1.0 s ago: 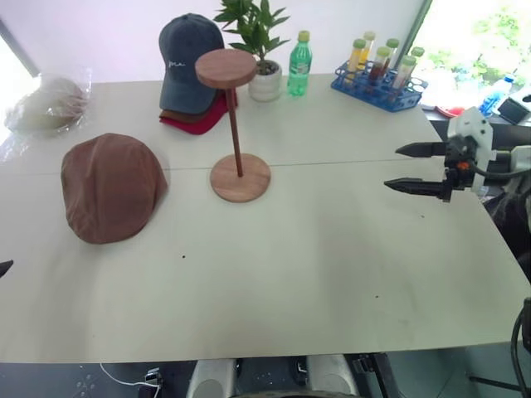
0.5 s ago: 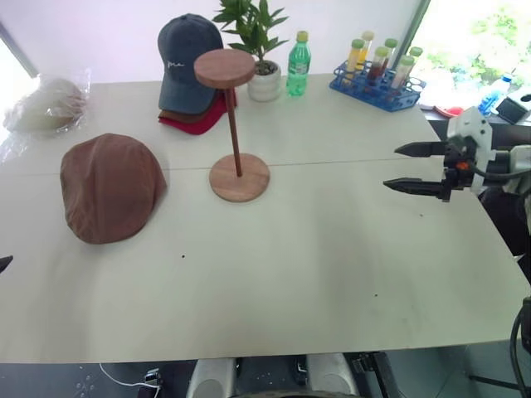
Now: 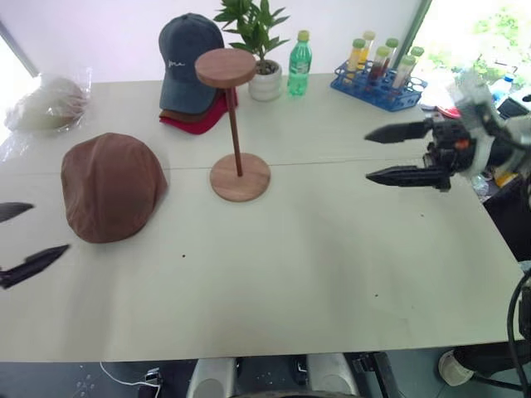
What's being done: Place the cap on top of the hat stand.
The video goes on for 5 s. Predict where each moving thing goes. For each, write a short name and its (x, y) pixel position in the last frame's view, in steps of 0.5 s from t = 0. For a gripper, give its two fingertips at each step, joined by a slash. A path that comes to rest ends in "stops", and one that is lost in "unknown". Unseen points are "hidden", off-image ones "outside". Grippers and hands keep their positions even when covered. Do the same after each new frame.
brown flat cap: (113, 187) (119, 184) (122, 182) (130, 179) (130, 175) (125, 144) (143, 98) (209, 94) (246, 95) (241, 99) (230, 100)
left gripper: (35, 206)/(71, 245) (60, 203)/(90, 241) (88, 213)/(105, 247) (105, 199)/(117, 232) (106, 187)/(115, 215) (97, 167)/(100, 177) (100, 121)/(103, 128) (167, 107)/(168, 113) (201, 100)/(208, 116) (173, 94)/(202, 148) (132, 132)/(156, 181)
right gripper: (363, 138)/(365, 176) (339, 151)/(348, 199) (337, 148)/(344, 195) (337, 146)/(344, 195) (338, 145)/(344, 193) (342, 144)/(346, 192) (358, 126)/(358, 172) (381, 89)/(374, 132) (389, 74)/(377, 118) (372, 93)/(355, 143) (339, 116)/(317, 171)

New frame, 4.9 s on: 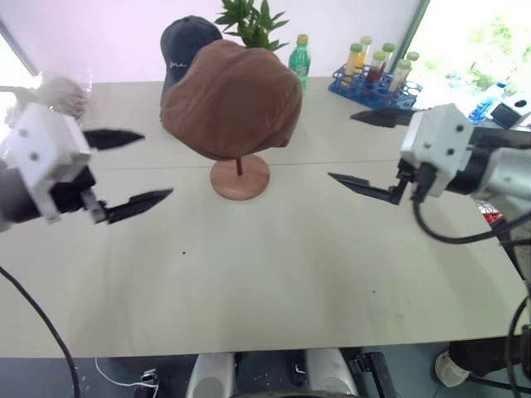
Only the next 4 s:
brown flat cap: (231, 99) (224, 100) (221, 99) (220, 99) (220, 97) (205, 87) (201, 100) (209, 92) (208, 94)
left gripper: (145, 137)/(173, 189) (91, 117)/(103, 153) (85, 106)/(94, 138) (88, 101)/(99, 133) (95, 102)/(106, 134) (92, 105)/(104, 138) (83, 107)/(98, 140) (83, 106)/(98, 140) (88, 100)/(103, 135)
right gripper: (349, 117)/(328, 173) (293, 116)/(274, 165) (228, 122)/(222, 159) (205, 119)/(206, 132) (203, 116)/(205, 123) (195, 99)/(198, 106) (194, 116)/(198, 121) (202, 103)/(205, 110) (218, 82)/(213, 129)

